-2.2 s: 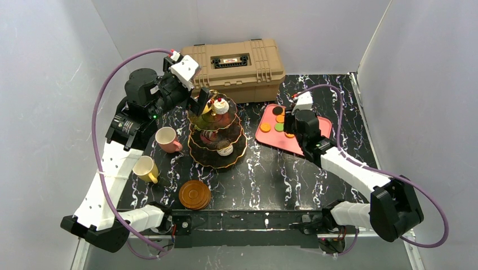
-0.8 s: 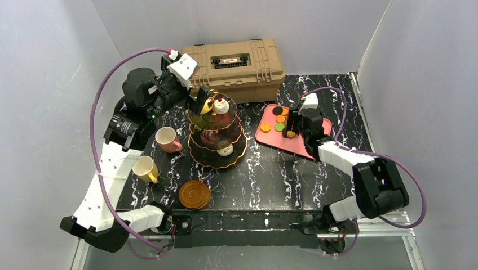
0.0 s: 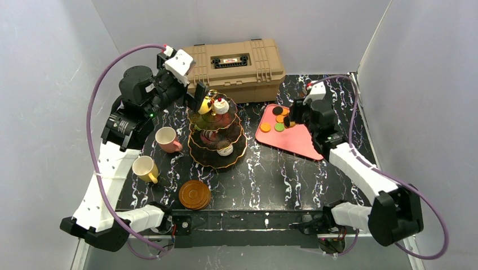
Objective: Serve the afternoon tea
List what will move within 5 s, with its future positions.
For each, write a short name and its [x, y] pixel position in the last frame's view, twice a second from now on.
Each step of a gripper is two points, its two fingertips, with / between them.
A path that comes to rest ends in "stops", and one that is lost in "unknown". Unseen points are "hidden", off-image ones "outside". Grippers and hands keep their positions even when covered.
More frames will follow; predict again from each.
black-tipped tongs: [294, 110] [251, 104] [230, 102] [235, 102] [275, 96] [274, 112] [271, 115] [269, 118] [270, 109] [271, 99] [267, 98]
orange macaron: [291, 123] [246, 115] [226, 114] [224, 118] stops
orange macaron: [265, 128] [265, 128] [265, 128] [265, 128] [265, 128] [265, 128] [265, 128] [266, 129] [266, 120] [265, 110] [260, 109]
robot's left gripper: [184, 70]/[208, 88] [165, 67]/[191, 78] stops
robot's right gripper: [290, 107]/[301, 106] [240, 83]/[251, 78] [221, 99]/[232, 93] [221, 96]/[235, 89] [270, 90]/[281, 87] [270, 110]/[281, 107] [265, 111]/[277, 108] [262, 114]/[274, 111] [262, 114]/[273, 111] [269, 109]/[275, 107] [254, 84]/[262, 80]

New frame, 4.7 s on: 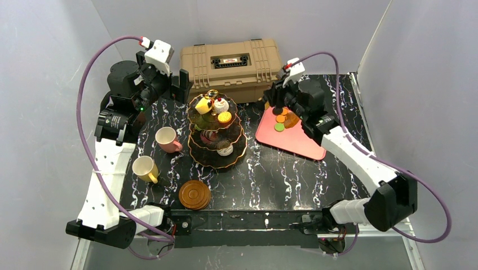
black-tipped tongs: [272, 95] [263, 101] [255, 107] [249, 110] [253, 109] [271, 113] [284, 117] [284, 118] [282, 118] [280, 117] [267, 114]
orange macaron: [265, 105] [256, 112] [246, 119] [237, 127] [229, 133] [225, 134] stops
robot's right gripper: [265, 90]/[272, 88] [250, 96]/[257, 92] [240, 110]/[248, 107] [236, 111]/[245, 109] [237, 110]/[248, 108] [271, 108]/[282, 107] [280, 117]/[292, 117] [280, 116]/[293, 116] [276, 112]/[288, 112] [277, 112]/[282, 112] [259, 111]/[264, 110]

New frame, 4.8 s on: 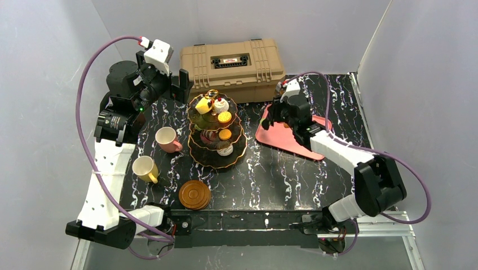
black-tipped tongs: [273, 113] [253, 117] [252, 119] [256, 119] [278, 122] [306, 130] [305, 134] stops
robot's left gripper: [167, 69]/[193, 81] [167, 69]/[193, 81] [167, 69]/[193, 81] [167, 69]/[193, 81] [168, 69]/[194, 81] [168, 69]/[194, 81] [170, 73]/[195, 86] [171, 74]/[196, 87] [195, 80]/[213, 93] [211, 86]/[213, 89] [212, 73]/[213, 75]
robot's right gripper: [269, 108]/[274, 107] [247, 115]/[252, 114] [243, 118]/[252, 116] [243, 120]/[253, 118] [281, 113]/[287, 114] [303, 129]/[306, 134] [303, 125]/[308, 141] [304, 113]/[314, 130] [273, 131]/[289, 139] [263, 138]/[278, 143] [252, 124]/[255, 126]

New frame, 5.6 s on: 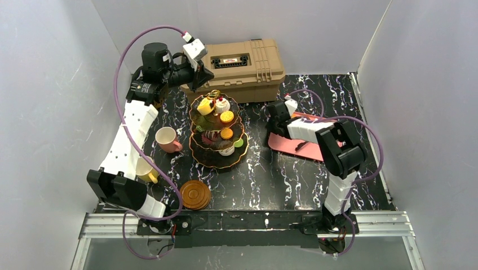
three-tier cake stand: [218, 132] [218, 132] [219, 134] [219, 134] [219, 134] [229, 129] [242, 121] [248, 117] stops
pink tray: [305, 137] [315, 139] stops
orange macaron: [226, 116] [226, 117] [226, 119] [226, 119] [225, 119] [237, 113] [251, 106] [257, 103] stops
orange macaron: [226, 134] [226, 134] [228, 136] [228, 136] [226, 136] [237, 131] [250, 124] [256, 121] stops
green macaron: [238, 142] [238, 143] [240, 144] [240, 144] [239, 147] [248, 143] [259, 137] [264, 134] stops
robot's left gripper: [214, 75]/[215, 75] [212, 77]/[220, 89] [207, 76]/[218, 93] [212, 88]/[218, 98] [219, 97]/[219, 97] [232, 90]/[232, 91] [253, 80]/[253, 80] [254, 67]/[263, 87] [194, 58]/[212, 74] [154, 101]/[175, 101] [151, 104]/[172, 105]
robot's right gripper: [270, 126]/[270, 127] [280, 119]/[286, 122] [278, 113]/[286, 117] [278, 111]/[286, 115] [279, 109]/[287, 113] [282, 109]/[289, 112] [288, 114]/[294, 117] [290, 119]/[300, 123] [236, 145]/[255, 138] [190, 210]/[199, 188] [192, 199]/[204, 181]

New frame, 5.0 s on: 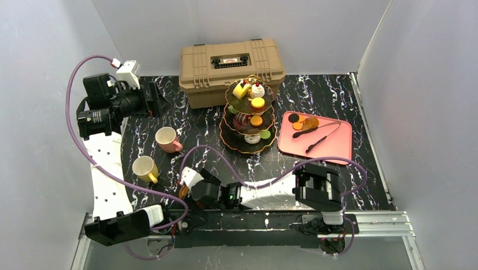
round wooden coaster: [194, 194] [202, 188] [216, 185] [224, 184] [228, 183] [240, 182] [252, 181] [258, 180] stops
round wooden coaster: [195, 195] [201, 190] [209, 186] [212, 186] [212, 186] [213, 186] [214, 186] [214, 186] [215, 184] [217, 179] [230, 171]
robot's left gripper: [151, 104]/[172, 105] [156, 105]/[175, 104] [157, 104]/[176, 105] [160, 104]/[178, 106] [161, 103]/[179, 106] [162, 104]/[180, 109] [184, 135]/[197, 151] [186, 139]/[197, 158] [182, 131]/[197, 146] [180, 128]/[196, 142] [180, 127]/[195, 142]
robot's right gripper: [192, 200]/[203, 182] [207, 186]/[220, 173] [228, 180]/[241, 169] [255, 174]/[269, 166] [235, 175]/[237, 174] [240, 181]/[240, 181] [270, 174]/[270, 174] [256, 170]/[257, 170] [223, 182]/[224, 181] [226, 174]/[226, 174] [234, 167]/[241, 164]

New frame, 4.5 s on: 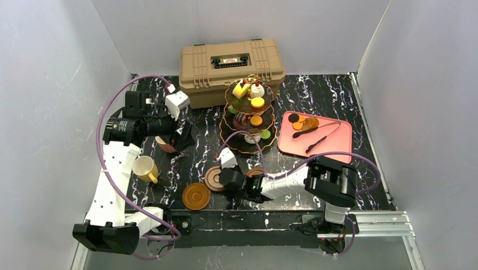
round wooden coaster: [258, 180] [258, 180] [258, 180] [263, 177] [267, 175] [267, 175] [267, 175] [267, 175] [267, 175] hidden [267, 175]
round wooden coaster: [217, 178] [230, 170] stops
pink mug: [168, 140] [168, 140] [168, 140] [168, 140] [168, 140] [168, 140] [168, 140] [172, 143] [183, 148] [193, 150] [192, 152]
robot's left gripper: [180, 128]/[196, 142] [180, 127]/[195, 142] [180, 125]/[196, 140] [180, 125]/[196, 139] [163, 121]/[181, 131] [153, 126]/[165, 132] [158, 132]/[159, 132] [161, 135]/[162, 136] [173, 142]/[174, 142] [183, 145]/[183, 145] [184, 147]/[185, 147]
robot's right gripper: [227, 173]/[227, 173] [235, 167]/[242, 163] [263, 177]/[264, 177] [275, 167]/[275, 167] [263, 159]/[275, 157] [251, 164]/[264, 160] [250, 164]/[263, 160] [249, 164]/[262, 159] [221, 164]/[238, 153] [199, 174]/[210, 157] [198, 171]/[206, 157]

